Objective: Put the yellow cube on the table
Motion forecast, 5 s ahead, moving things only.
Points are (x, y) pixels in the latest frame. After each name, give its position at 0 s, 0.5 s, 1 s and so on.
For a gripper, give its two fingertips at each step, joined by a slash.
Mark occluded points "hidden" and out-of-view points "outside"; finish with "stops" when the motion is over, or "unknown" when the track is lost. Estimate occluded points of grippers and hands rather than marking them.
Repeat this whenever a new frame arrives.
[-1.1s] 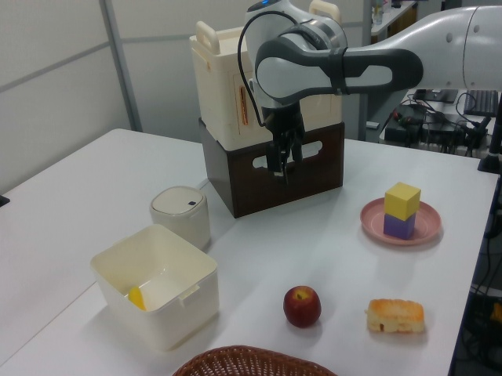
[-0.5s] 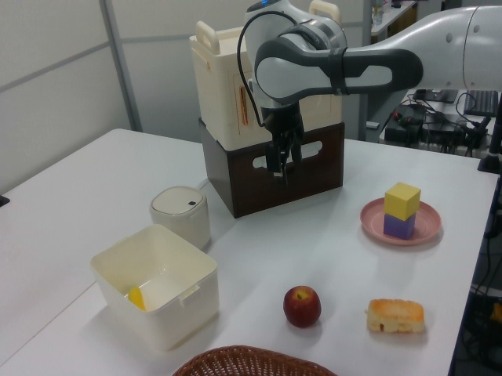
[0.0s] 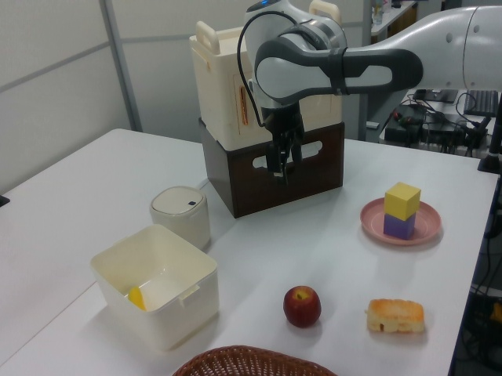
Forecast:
yellow cube: (402, 201) (402, 201) (402, 201) (402, 201) (402, 201) (402, 201) (402, 201) (393, 200) (361, 194) (311, 204) (284, 228)
gripper: (297, 161)/(283, 183) (315, 154)/(300, 175) (356, 150)/(339, 168) (392, 159)/(377, 174) (407, 176)/(392, 190) (408, 181)/(393, 196) (409, 189)/(398, 201) (404, 187)/(395, 196) (374, 177)/(364, 187) (320, 193)/(308, 202) (291, 218)/(278, 228)

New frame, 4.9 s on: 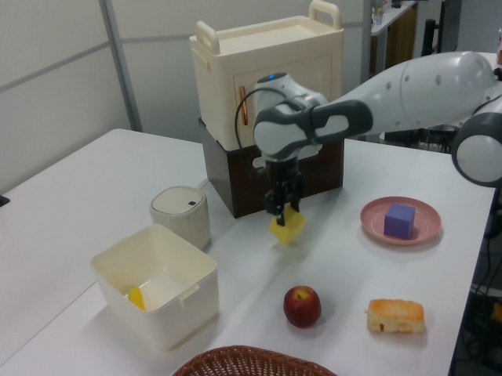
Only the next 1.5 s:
yellow cube: (288, 225) (270, 239) stops
gripper: (296, 214)/(283, 224) (288, 200)/(265, 216) (289, 158)/(265, 174) (296, 149)/(273, 166)

